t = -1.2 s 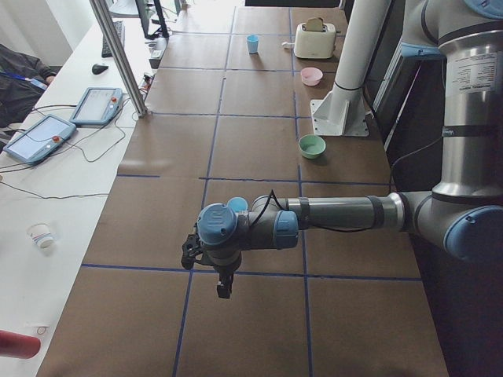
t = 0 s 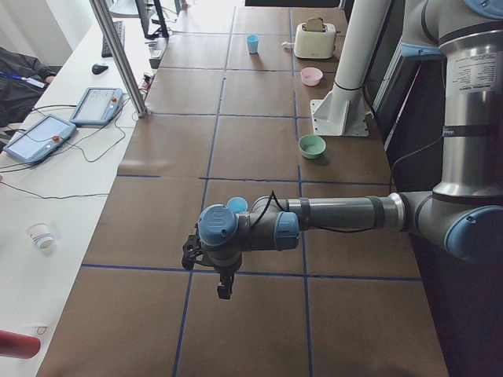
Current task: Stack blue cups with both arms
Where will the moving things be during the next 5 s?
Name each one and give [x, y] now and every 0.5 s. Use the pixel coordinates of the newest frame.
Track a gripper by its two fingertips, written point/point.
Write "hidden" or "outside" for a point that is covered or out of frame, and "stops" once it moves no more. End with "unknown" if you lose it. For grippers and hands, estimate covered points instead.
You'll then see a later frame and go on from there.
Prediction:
light blue cup: [237, 210] [237, 210] [237, 210] [237, 210] [237, 210] [237, 210] [239, 203] [241, 194] [238, 149] [240, 124] [243, 112]
robot's left gripper: [229, 291]/[235, 262] [227, 286]/[233, 257] [230, 251]/[232, 224] [241, 219]/[240, 196] [240, 223]/[239, 202] [241, 226]/[239, 205] [242, 225]/[241, 211] [244, 208]/[244, 208] [238, 156]/[238, 155] [250, 117]/[249, 116] [248, 110]/[248, 110]

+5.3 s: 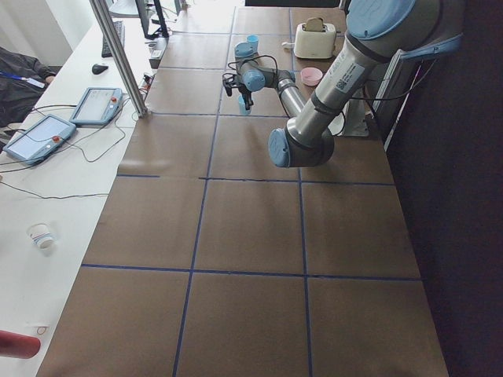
light blue cup: [252, 44] [252, 44] [252, 44] [252, 44] [252, 44] [252, 44] [252, 44] [252, 44] [250, 42] [242, 39] [237, 56]
robot's left gripper: [249, 109]/[249, 109] [251, 113]/[250, 109] [252, 111]/[247, 99] [254, 109]/[249, 96] [260, 113]/[256, 98] [264, 121]/[260, 105] [265, 121]/[261, 105] [265, 121]/[260, 106] [264, 122]/[260, 107] [259, 135]/[257, 120] [247, 158]/[250, 143]
robot's right gripper: outside outside outside outside [249, 14]/[252, 10] [252, 32]/[253, 27] [252, 39]/[254, 32] [252, 40]/[253, 36] [251, 36]/[252, 36] [242, 32]/[242, 31] [238, 52]/[239, 52]

